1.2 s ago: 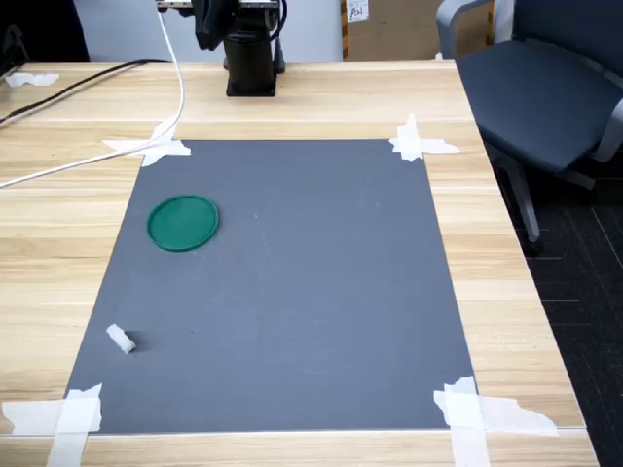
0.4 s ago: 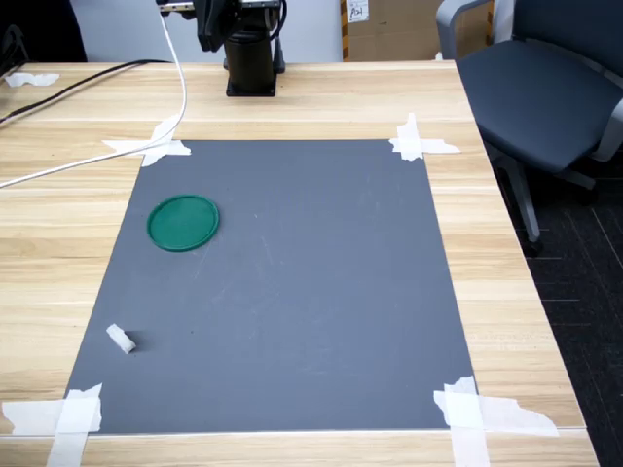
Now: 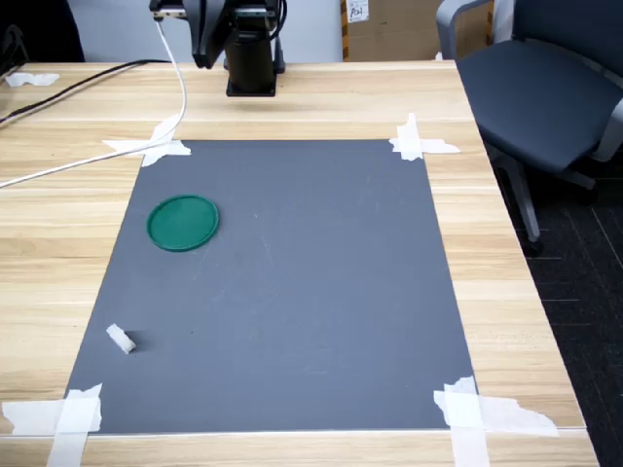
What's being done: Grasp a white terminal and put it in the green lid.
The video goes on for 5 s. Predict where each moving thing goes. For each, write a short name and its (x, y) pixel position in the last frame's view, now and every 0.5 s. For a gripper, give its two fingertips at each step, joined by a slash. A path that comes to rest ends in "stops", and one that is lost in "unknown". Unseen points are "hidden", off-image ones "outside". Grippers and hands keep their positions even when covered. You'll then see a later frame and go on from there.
gripper: (207, 64)/(207, 64) (200, 67)/(200, 67) (182, 108)/(182, 108) (165, 140)/(148, 147) (130, 190)/(67, 214) (127, 255)/(65, 284) (147, 296)/(89, 325) (150, 316)/(97, 345) (146, 319)/(98, 354) (131, 333)/(118, 342) (112, 332)/(100, 337)

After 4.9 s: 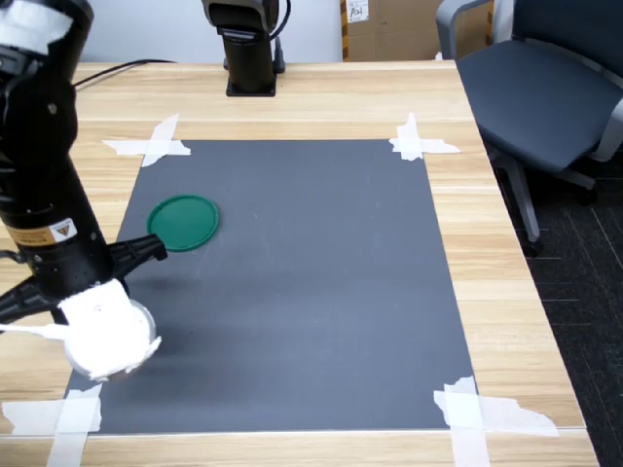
white terminal: hidden hidden (129, 235) (142, 220) (158, 201) (173, 187) (182, 194) (190, 201) stops
gripper: (117, 334)/(107, 340) (94, 308)/(81, 312) (129, 243)/(118, 246) (157, 194)/(147, 197) (171, 182)/(162, 186) (175, 188)/(164, 194) (186, 188)/(152, 205) (192, 167)/(159, 186) (189, 147)/(165, 153) (218, 110)/(217, 110) (162, 56)/(162, 56)

